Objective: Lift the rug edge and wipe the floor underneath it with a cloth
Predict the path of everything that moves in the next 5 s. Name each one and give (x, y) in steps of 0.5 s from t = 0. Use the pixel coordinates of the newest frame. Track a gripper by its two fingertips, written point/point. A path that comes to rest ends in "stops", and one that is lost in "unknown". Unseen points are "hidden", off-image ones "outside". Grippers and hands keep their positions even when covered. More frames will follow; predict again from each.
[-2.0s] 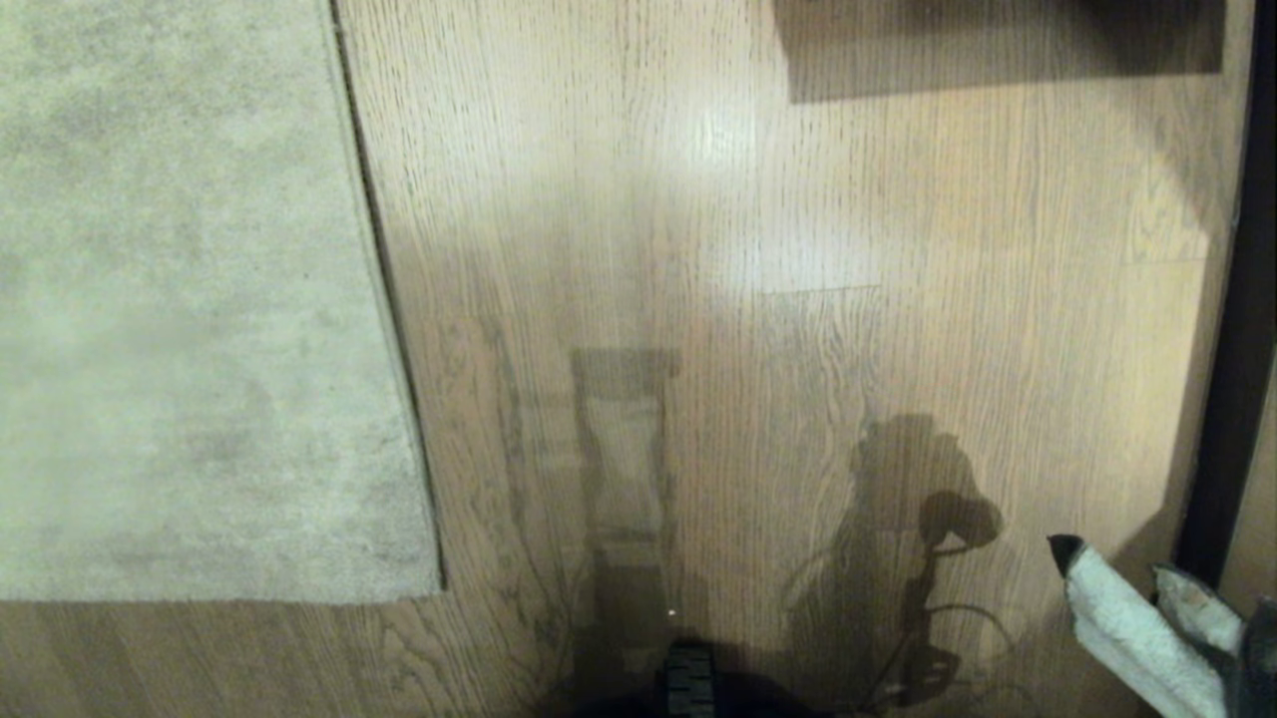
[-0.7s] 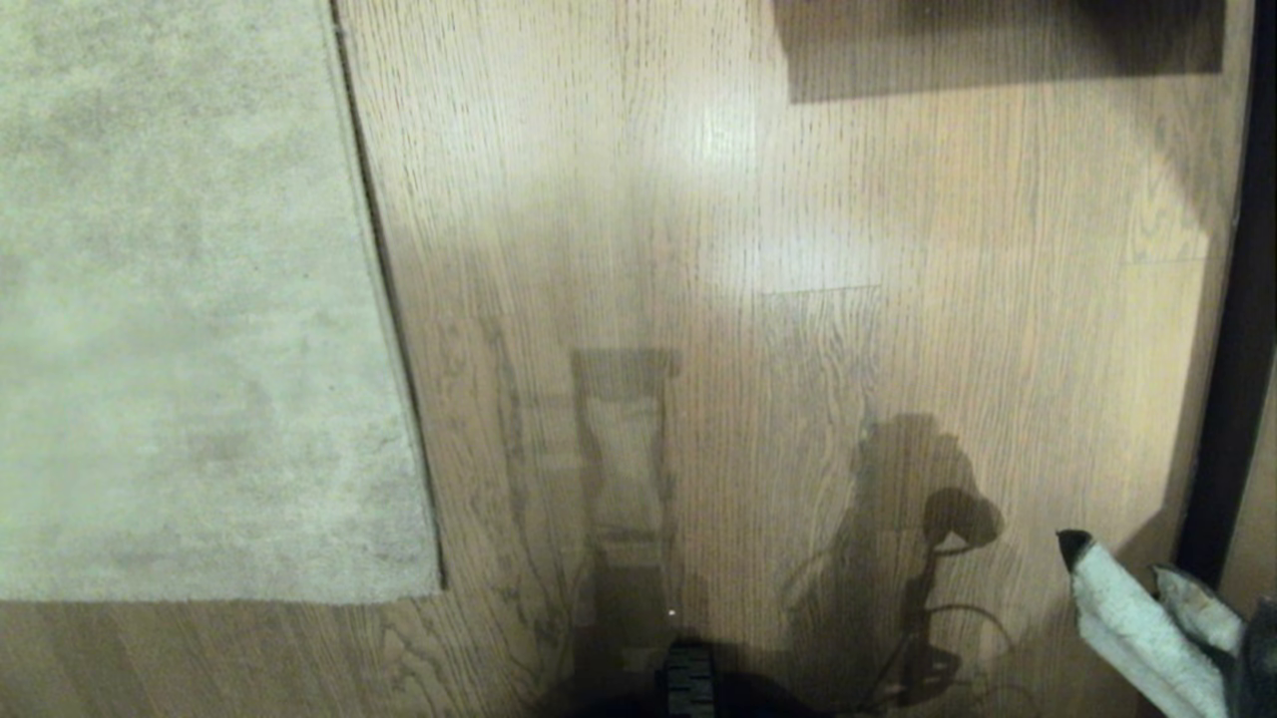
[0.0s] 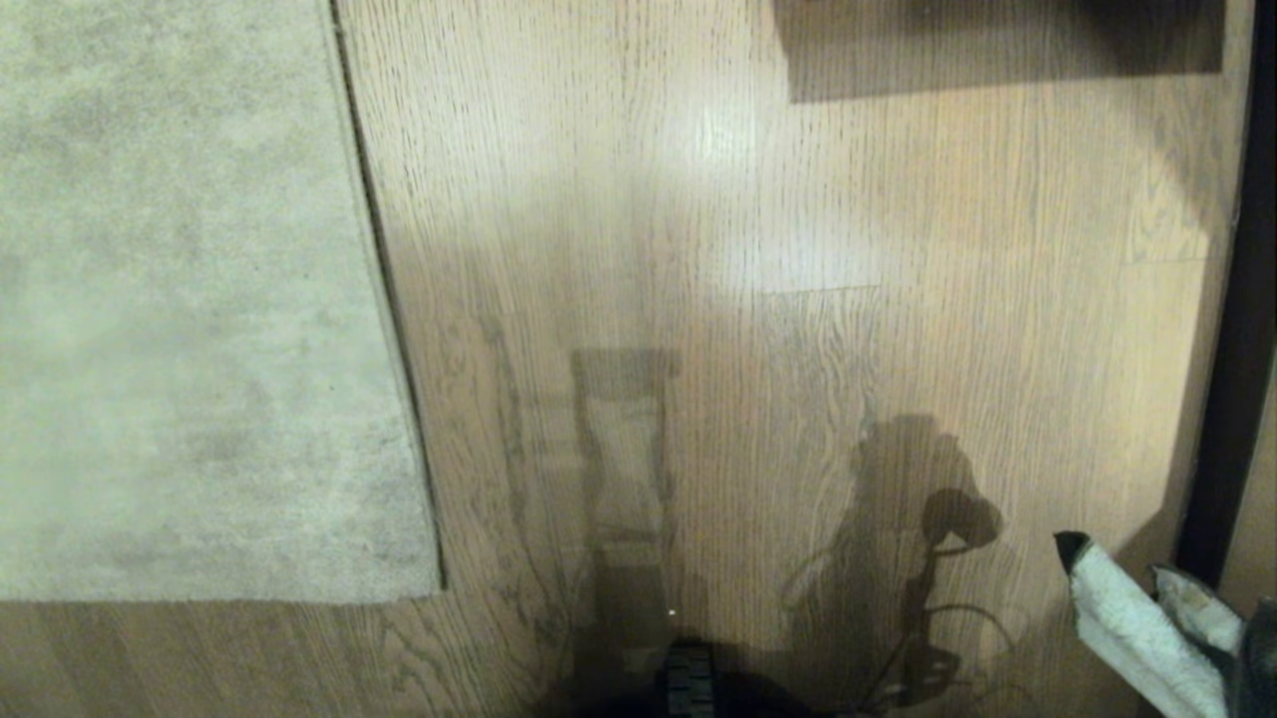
robot's left gripper: outside outside outside outside outside (55, 661)/(59, 661) (141, 648)/(144, 648) (220, 604)/(224, 604) (272, 575)/(275, 575) (273, 580)/(312, 577) (256, 567)/(339, 560)

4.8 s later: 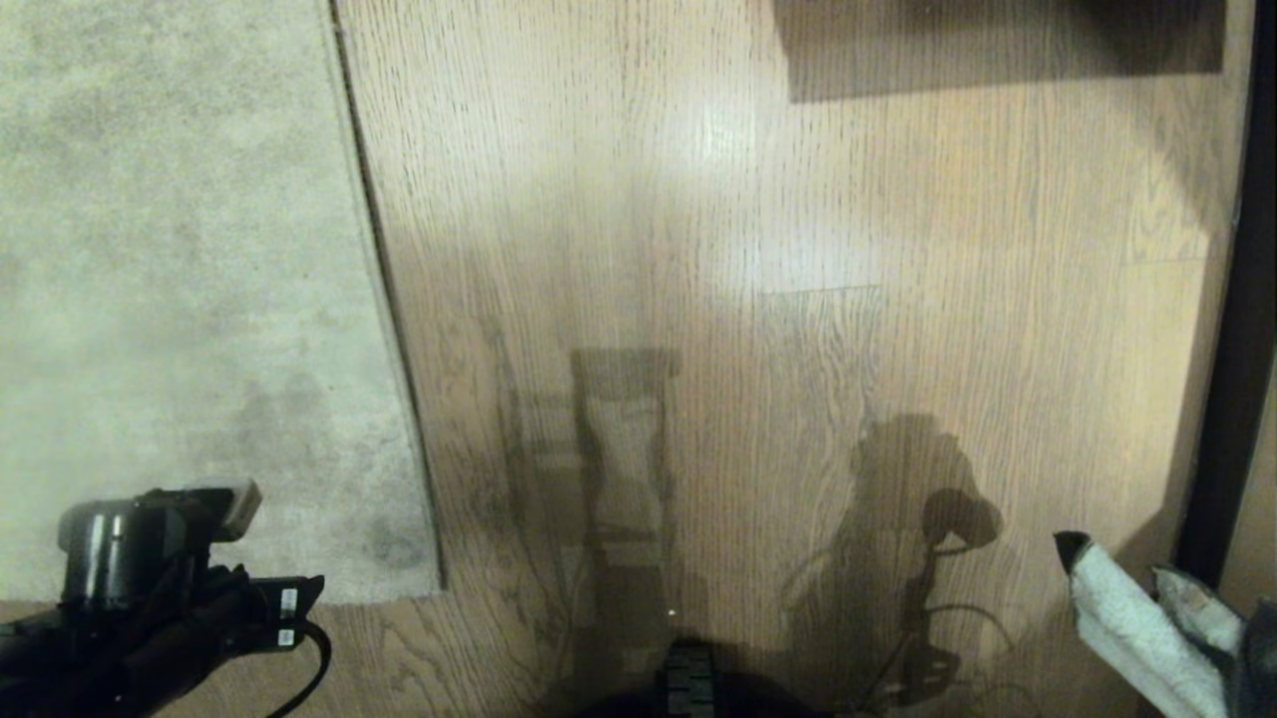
robot's left gripper: (259, 587)/(329, 582) (259, 534)/(351, 524) (270, 539)/(365, 526) (313, 532)/(406, 518) (327, 516)/(417, 502) (332, 508)/(421, 493) (351, 495)/(437, 478) (365, 496)/(451, 479) (329, 500)/(418, 483) (284, 504)/(379, 486) (223, 477)/(328, 460)

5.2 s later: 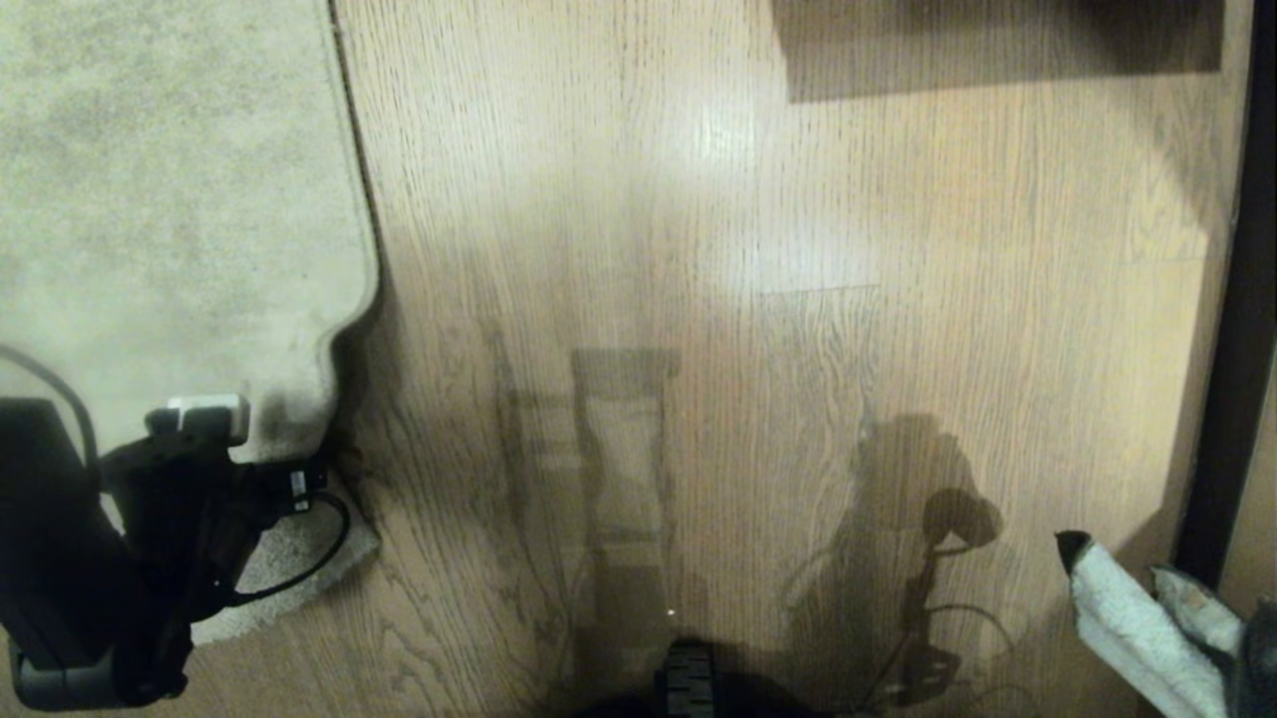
light grey rug: (176, 311) (174, 306) (174, 300) (174, 298) (177, 302) (160, 319) (158, 327) (158, 323) (152, 320) stops
robot's left gripper: (208, 464)/(316, 447) (198, 437)/(309, 422) (195, 398)/(307, 385) (207, 376)/(319, 364) (217, 364)/(329, 355) (198, 432)/(315, 431) (181, 494)/(303, 498) (156, 524)/(283, 540) (102, 538)/(236, 558) (79, 556)/(215, 571) (102, 568)/(192, 578)

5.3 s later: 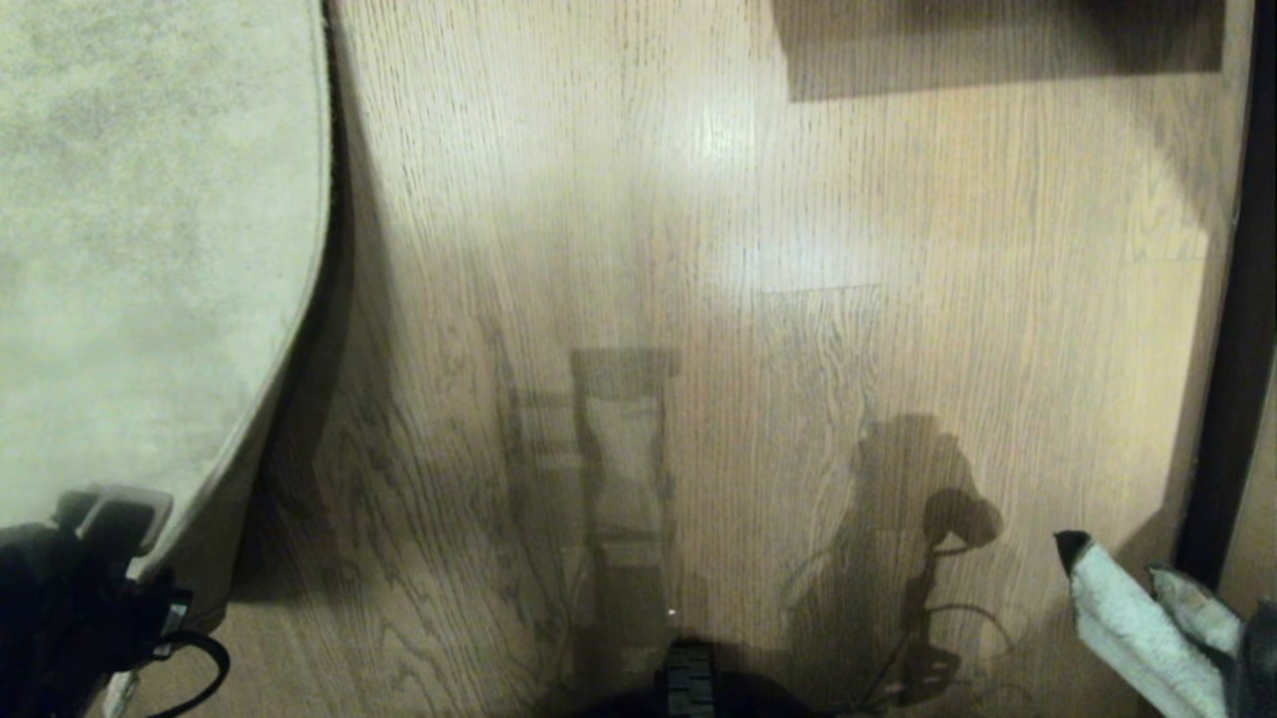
light grey rug: (142, 315) (142, 309) (143, 301) (145, 292) (146, 283) (138, 281) (142, 285) (155, 296) (164, 313) (173, 319) (174, 319)
robot's left gripper: (118, 573)/(172, 579) (151, 570)/(162, 571) (144, 535)/(156, 537) (102, 518)/(114, 519) (35, 528)/(48, 528) outside/(14, 539) stops

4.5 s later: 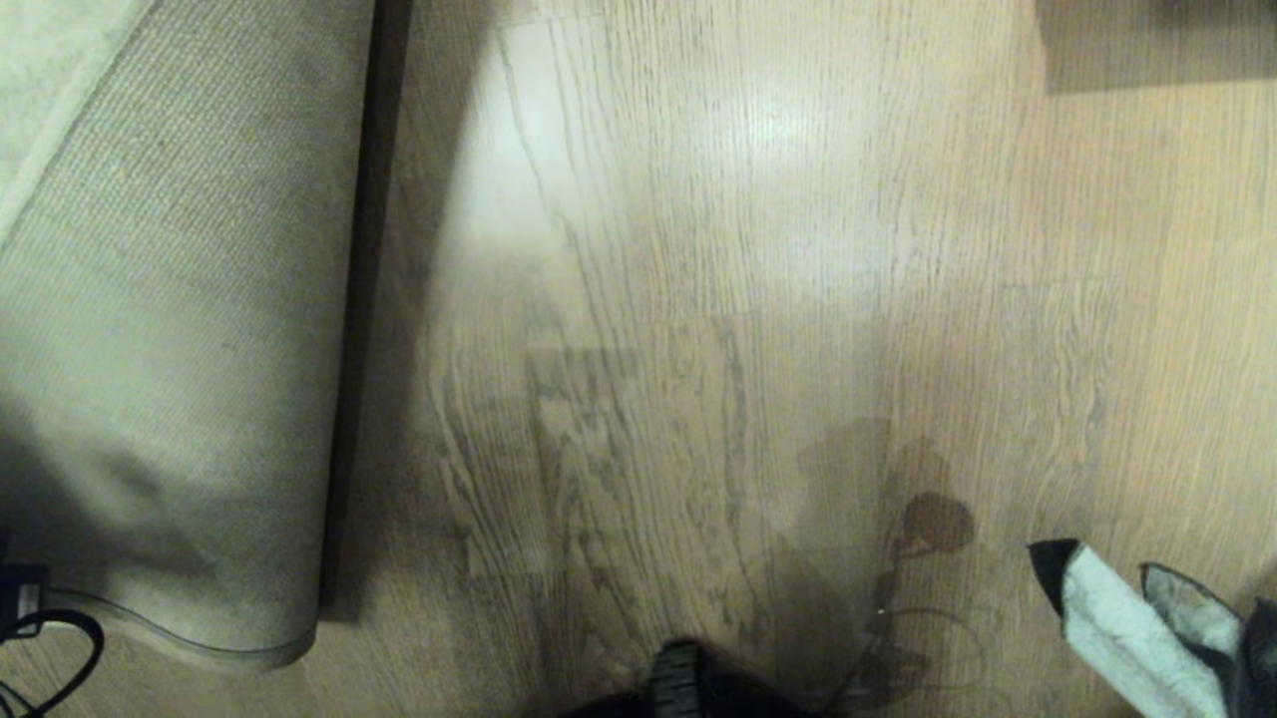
light grey rug: (174, 319) (174, 319) (164, 309) (165, 309) (167, 308) (171, 305) (178, 302) (182, 299) stops
grey and white cloth: (1173, 646) (1179, 646) (1185, 652) (1180, 648) (1179, 646) (1182, 646) (1180, 645) (1169, 631) (1124, 568) (956, 446) (711, 360)
robot's left gripper: outside/(6, 547) outside/(9, 547) outside/(11, 545) (2, 544)/(16, 544) (5, 541)/(19, 541) (11, 532)/(25, 532) (44, 515)/(57, 515) (57, 510)/(70, 511) (66, 509)/(79, 509) (68, 508)/(81, 508) (96, 501)/(108, 502)
robot's right gripper: outside outside outside outside outside outside outside outside outside (1028, 470)/(1031, 467) (714, 341)/(717, 338)

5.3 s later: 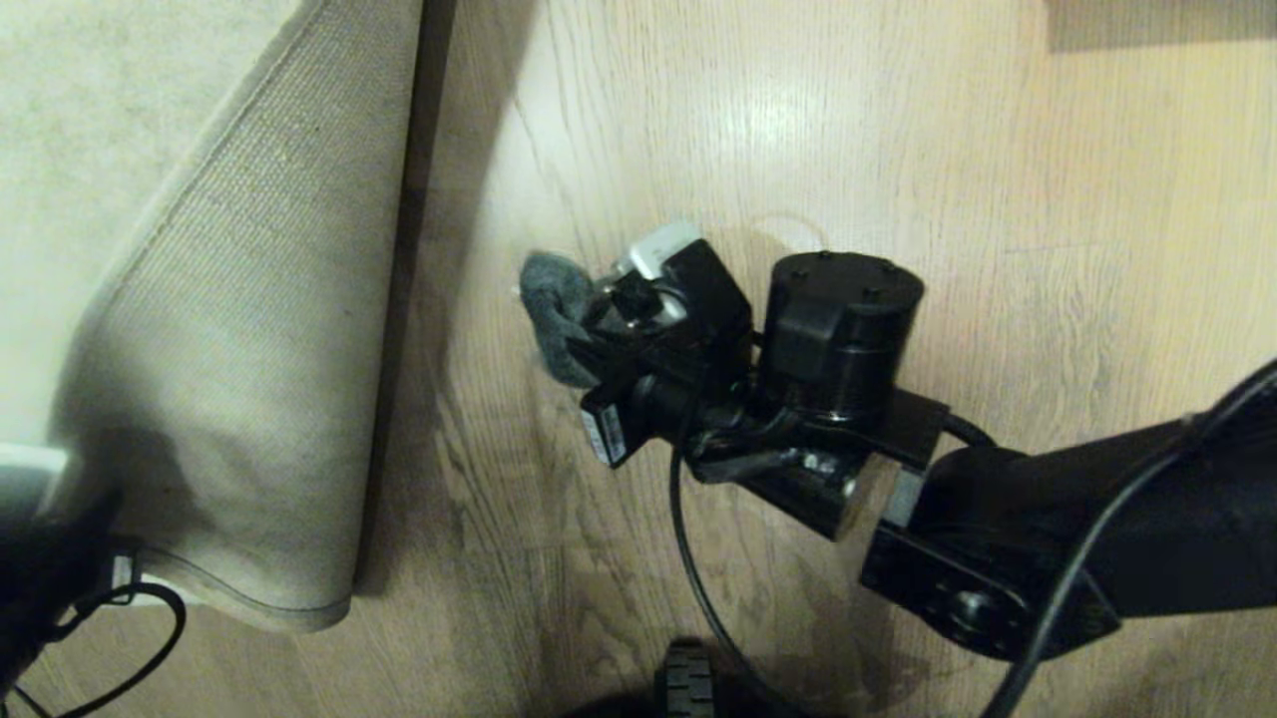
grey and white cloth: (569, 323) (546, 326) (524, 329) (536, 288) (544, 254) (547, 225) (530, 318) (514, 353) (508, 333) (545, 253) (563, 223)
robot's left gripper: (115, 502)/(127, 503) (135, 503)/(146, 504) (133, 506)/(144, 507) (141, 505)/(152, 507) (148, 504)/(159, 505) stops
robot's right gripper: (568, 329)/(572, 326) (455, 335)/(459, 332) (506, 319)/(510, 318) (575, 259)/(578, 258) (593, 207)/(596, 206) (570, 174)/(573, 173) (476, 340)/(480, 338) (463, 414)/(467, 412) (516, 312)/(520, 311) (550, 210)/(554, 209) (546, 238)/(550, 236)

